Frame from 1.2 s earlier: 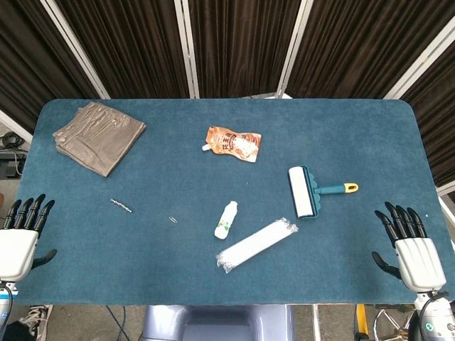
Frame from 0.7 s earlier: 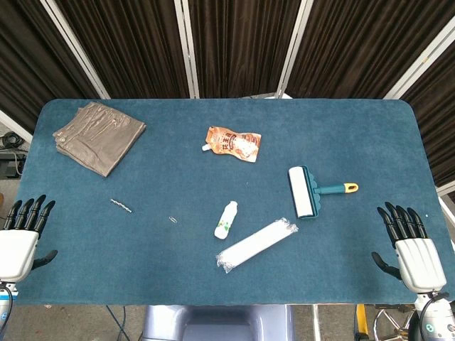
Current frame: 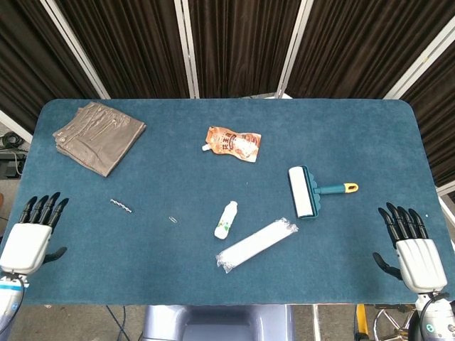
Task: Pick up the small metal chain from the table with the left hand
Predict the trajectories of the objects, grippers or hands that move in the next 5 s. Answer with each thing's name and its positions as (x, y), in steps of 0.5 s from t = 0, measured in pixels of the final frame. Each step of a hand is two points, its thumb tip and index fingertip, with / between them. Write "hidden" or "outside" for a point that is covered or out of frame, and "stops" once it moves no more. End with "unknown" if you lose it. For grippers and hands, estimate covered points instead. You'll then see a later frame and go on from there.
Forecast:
small metal chain: (121, 205) (121, 205) (121, 205) (121, 205) (121, 205) hidden hidden hidden hidden (141, 206) (155, 209)
left robot hand: (66, 248)/(68, 199) (86, 225)/(90, 208) (107, 214)/(111, 204) (121, 215)/(124, 207) (127, 213)/(130, 207) (130, 212)/(132, 207) (131, 212)/(133, 207) (133, 211)/(134, 207) (136, 209)/(137, 205) (140, 208)/(141, 204) (153, 211)/(154, 207)

